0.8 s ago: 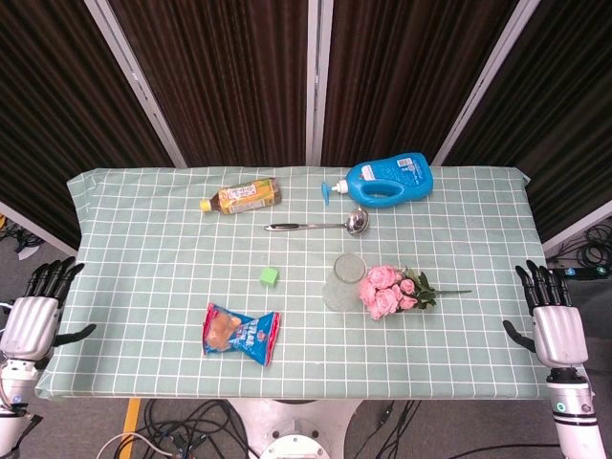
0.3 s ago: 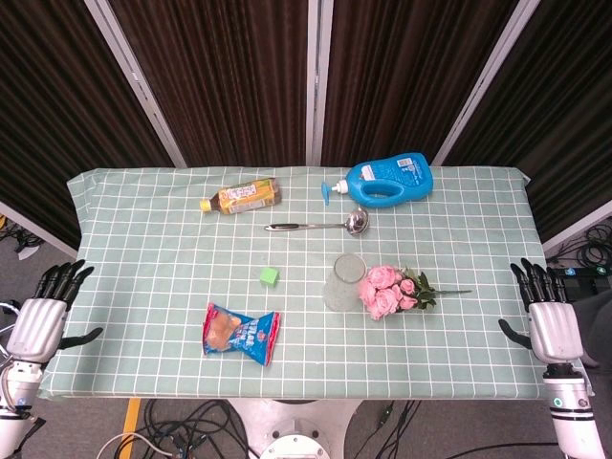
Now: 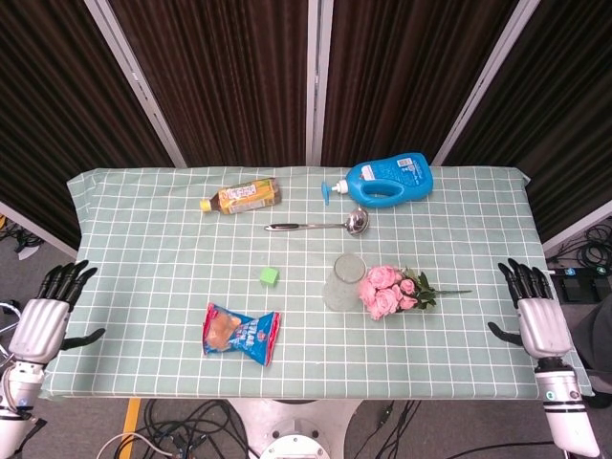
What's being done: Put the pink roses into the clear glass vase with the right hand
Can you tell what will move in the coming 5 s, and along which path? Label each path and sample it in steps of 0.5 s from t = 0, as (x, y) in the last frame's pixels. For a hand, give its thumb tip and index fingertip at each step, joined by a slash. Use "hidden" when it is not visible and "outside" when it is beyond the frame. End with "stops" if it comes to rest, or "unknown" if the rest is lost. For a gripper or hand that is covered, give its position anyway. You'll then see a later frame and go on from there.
pink rose bouquet: (403, 292) (403, 292) (403, 292) (403, 292) (408, 290) (433, 275) (427, 247) (378, 242) (357, 239) (352, 246) (343, 255)
left robot hand: (104, 331)/(97, 270) (98, 328)/(87, 267) (87, 327)/(74, 265) (84, 328)/(69, 265) (81, 328)/(66, 265) (85, 328)/(70, 266) (89, 330)/(77, 267) (85, 330)/(73, 269) (83, 330)/(71, 269) (82, 331)/(69, 271) (81, 333)/(67, 272)
right robot hand: (489, 324)/(499, 264) (445, 310)/(441, 250) (409, 309)/(398, 251) (399, 308)/(386, 257) (400, 304)/(387, 261) (430, 290)/(419, 249) (442, 275)/(421, 215) (396, 271)/(377, 206) (372, 273)/(358, 206) (366, 275)/(351, 214) (358, 278)/(336, 221)

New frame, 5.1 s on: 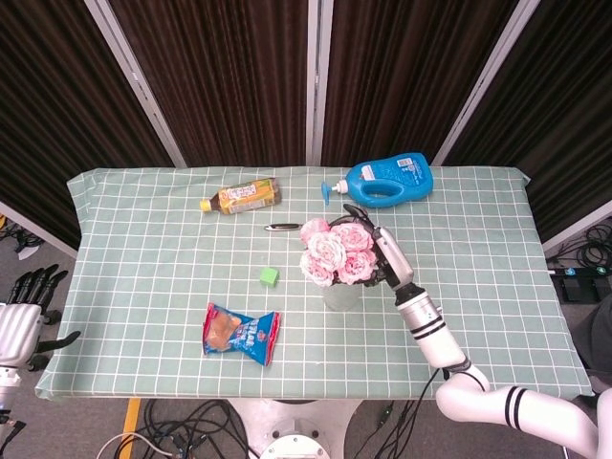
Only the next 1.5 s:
left robot hand: (80, 333)/(67, 273) (82, 333)/(70, 272) (88, 331)/(76, 270) (95, 330)/(83, 269)
right robot hand: (357, 279)/(333, 223) (364, 278)/(377, 193) (440, 306)/(462, 230) (495, 321)/(514, 260)

